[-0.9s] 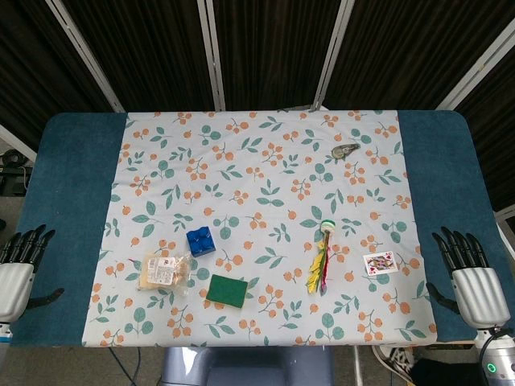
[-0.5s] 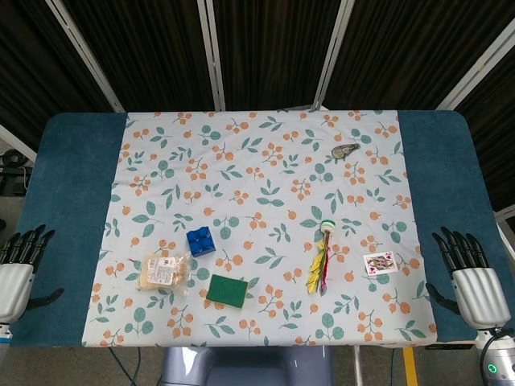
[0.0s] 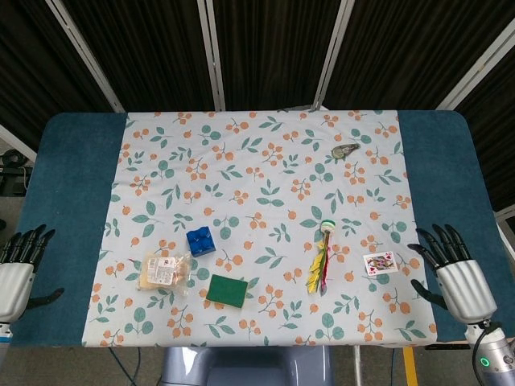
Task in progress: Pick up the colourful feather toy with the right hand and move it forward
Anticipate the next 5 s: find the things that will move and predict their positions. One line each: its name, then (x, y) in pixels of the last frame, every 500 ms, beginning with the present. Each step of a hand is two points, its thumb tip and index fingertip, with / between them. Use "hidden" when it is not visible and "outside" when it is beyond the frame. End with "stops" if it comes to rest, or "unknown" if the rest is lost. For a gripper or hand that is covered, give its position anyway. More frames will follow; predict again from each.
colourful feather toy: (321, 257) (321, 257) (321, 257) (321, 257) (321, 257) (321, 257) (320, 257) (321, 258) (320, 258) (320, 256) (329, 242)
right robot hand: (411, 281)/(408, 245) (360, 288)/(347, 264) (339, 291)/(327, 270) (324, 292)/(315, 273) (326, 289)/(315, 270) (320, 287)/(312, 270) (318, 285)/(314, 274) (317, 285)/(315, 277) (314, 282)/(312, 275) (313, 267)/(312, 261) (327, 243)/(328, 237)

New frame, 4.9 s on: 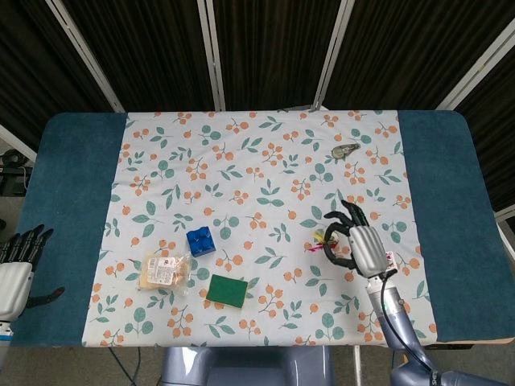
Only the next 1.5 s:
colourful feather toy: (329, 244) (330, 236) (330, 230) (328, 228)
right robot hand: (325, 245)/(326, 240) (336, 235)/(335, 228) (346, 226)/(347, 211) (355, 228)/(366, 182)

